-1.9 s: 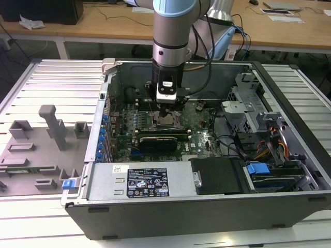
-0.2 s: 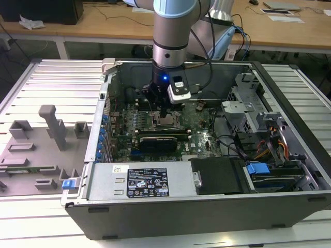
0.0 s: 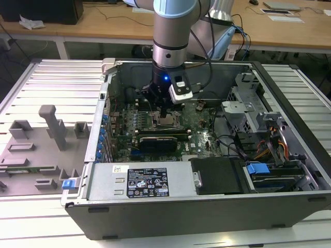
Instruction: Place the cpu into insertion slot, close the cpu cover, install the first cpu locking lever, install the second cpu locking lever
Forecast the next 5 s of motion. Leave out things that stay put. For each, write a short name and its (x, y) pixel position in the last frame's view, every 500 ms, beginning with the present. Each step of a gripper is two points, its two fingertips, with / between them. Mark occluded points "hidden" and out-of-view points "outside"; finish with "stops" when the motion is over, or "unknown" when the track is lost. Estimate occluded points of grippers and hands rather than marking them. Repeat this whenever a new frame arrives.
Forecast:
gripper: (163, 117)/(163, 117) (163, 117)/(163, 117) (163, 117)/(163, 117) (163, 117)/(163, 117) (164, 118)/(163, 118) (163, 119)/(162, 119) (160, 120)/(159, 120) stops

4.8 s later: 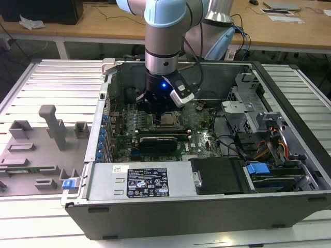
gripper: (158, 122)/(157, 122) (160, 120)/(159, 120) (164, 120)/(164, 120) (165, 118)/(164, 118) (165, 114)/(165, 114) (166, 111)/(165, 111) stops

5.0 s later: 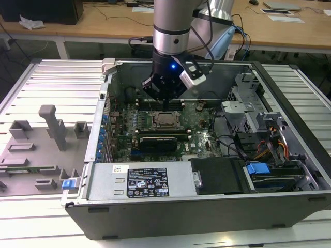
metal cpu locking lever: (149, 103) (149, 103) (149, 103) (149, 103) (149, 103) (149, 103) (149, 103) (149, 103) (153, 104) (157, 105) (161, 106)
gripper: (165, 110)/(165, 110) (163, 110)/(163, 110) (161, 110)/(161, 110) (157, 110)/(157, 110) (150, 110)/(150, 110) (145, 109)/(145, 109) (143, 105)/(143, 105) (142, 99)/(141, 99) (142, 97)/(141, 97) (144, 97)/(144, 97) (152, 97)/(152, 97)

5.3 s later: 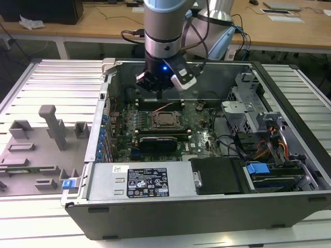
gripper: (158, 98)/(158, 98) (163, 98)/(163, 98) (165, 98)/(165, 98) (167, 99)/(167, 99) (167, 99)/(167, 99) (168, 99)/(168, 99) (168, 100)/(168, 100) (168, 102)/(167, 102) (168, 103)/(168, 103) stops

